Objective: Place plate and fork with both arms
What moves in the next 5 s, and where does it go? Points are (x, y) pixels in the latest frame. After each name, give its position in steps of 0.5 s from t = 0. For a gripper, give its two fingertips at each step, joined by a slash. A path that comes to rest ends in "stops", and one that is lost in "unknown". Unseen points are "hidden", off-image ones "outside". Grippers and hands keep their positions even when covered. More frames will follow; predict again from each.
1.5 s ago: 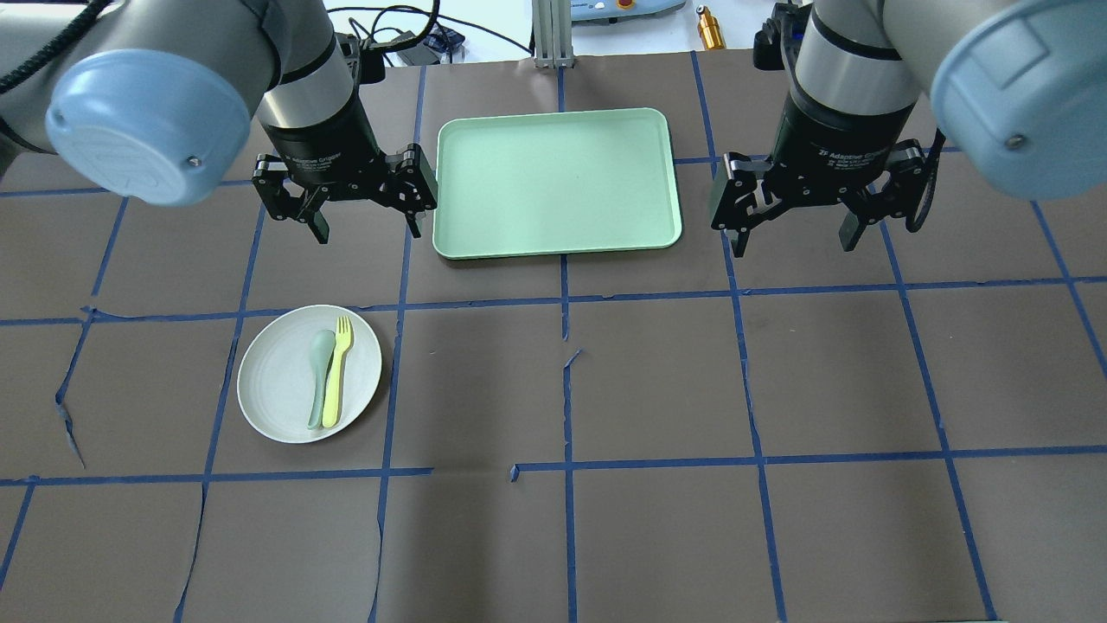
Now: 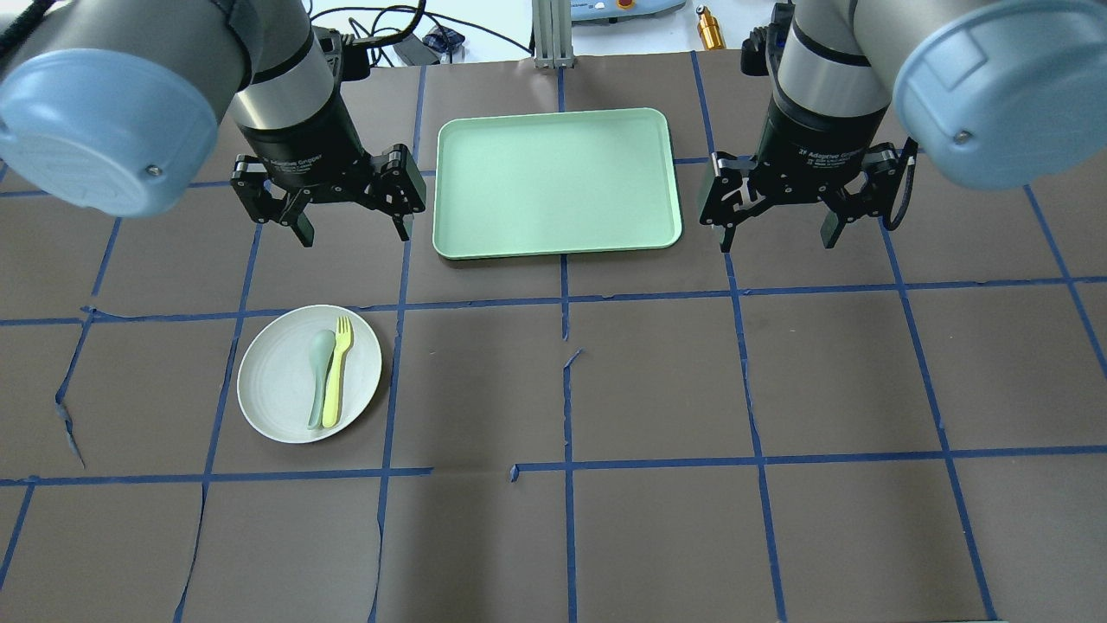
white round plate: (310, 374) (310, 374) (310, 374) (310, 374) (310, 374) (310, 374) (308, 373) (304, 372) (304, 368) (307, 311) (375, 260)
yellow plastic fork: (337, 372) (337, 372) (337, 372) (337, 372) (337, 372) (337, 372) (335, 372) (330, 371) (331, 366) (336, 309) (401, 259)
pale green spoon: (320, 376) (320, 376) (320, 376) (320, 376) (320, 376) (320, 376) (318, 375) (314, 374) (315, 370) (317, 314) (383, 266)
robot's left gripper: (316, 241)/(404, 235) (322, 242)/(409, 235) (324, 246)/(409, 239) (316, 247)/(401, 239) (230, 275)/(307, 266) (185, 332)/(246, 329) (212, 369)/(260, 366) (235, 378)/(259, 377) (245, 370)/(249, 370) (235, 324)/(237, 323) (344, 231)/(346, 230)
robot's right gripper: (728, 245)/(822, 241) (728, 246)/(821, 242) (729, 246)/(823, 243) (730, 247)/(824, 243) (727, 251)/(819, 247) (724, 257)/(813, 254) stops

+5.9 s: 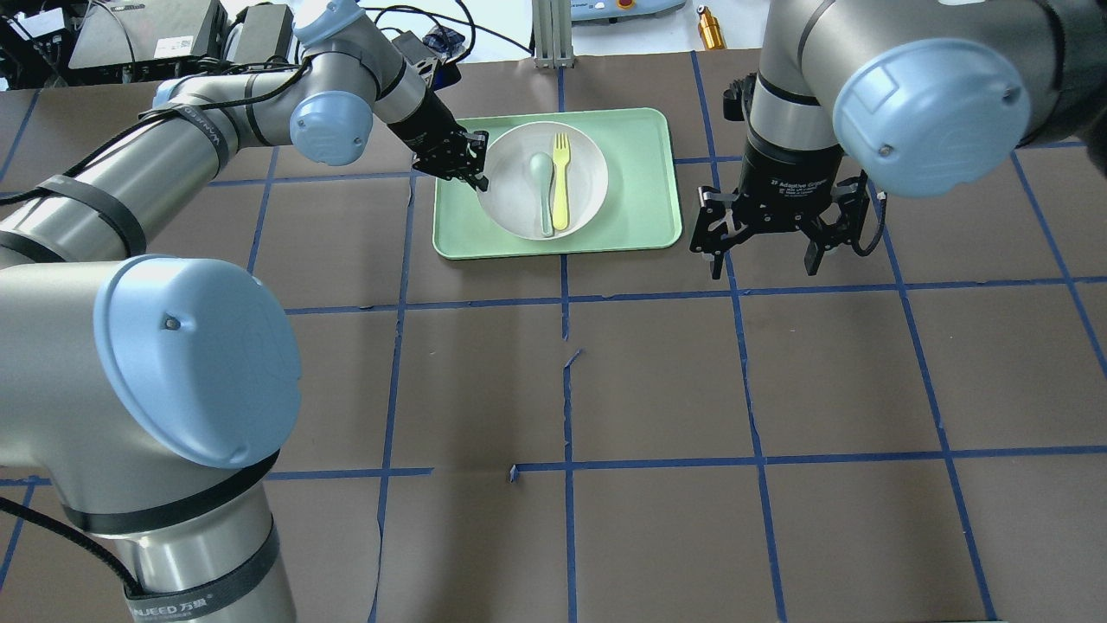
robot's left gripper: (481, 188)/(484, 188) (493, 197)/(495, 197) (484, 191)/(507, 185) (400, 183)/(454, 179) (346, 213)/(402, 212) (343, 222)/(399, 222) stops
robot's right gripper: (719, 273)/(806, 269) (719, 272)/(805, 269) (715, 261)/(801, 258) (686, 188)/(759, 187) (632, 152)/(677, 152) (595, 163)/(627, 165) (578, 184)/(609, 186) (571, 194)/(601, 196) stops

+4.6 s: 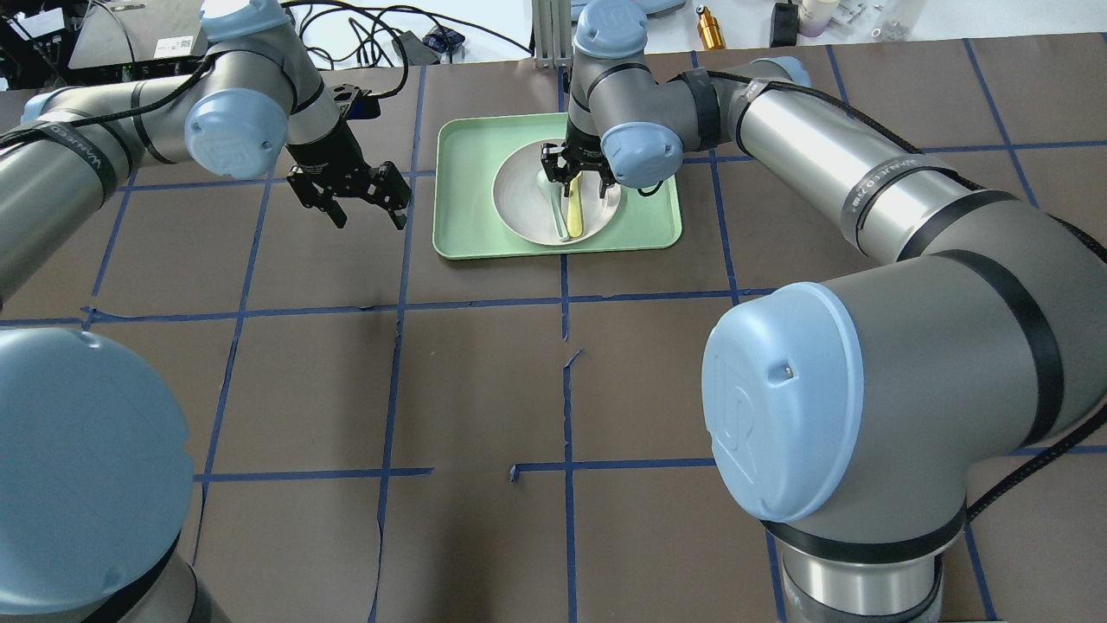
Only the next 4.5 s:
yellow plastic fork: (573, 192) (573, 192) (581, 192) (602, 184) (628, 173) (654, 162) (645, 169) (635, 177) stops
robot's left gripper: (346, 226)/(401, 227) (346, 226)/(401, 226) (345, 225)/(400, 226) (343, 222)/(399, 223) (343, 221)/(398, 222) (343, 221)/(399, 222) (344, 221)/(399, 222) (342, 218)/(398, 219) (336, 202)/(400, 202) (291, 206)/(369, 204)
robot's right gripper: (570, 191)/(603, 192) (570, 194)/(603, 196) (574, 197)/(597, 199) (583, 195)/(588, 195) (607, 158)/(612, 159) (655, 163)/(660, 163) (642, 172)/(647, 172) (635, 170)/(672, 169) (682, 173)/(748, 165) (735, 198)/(816, 186)

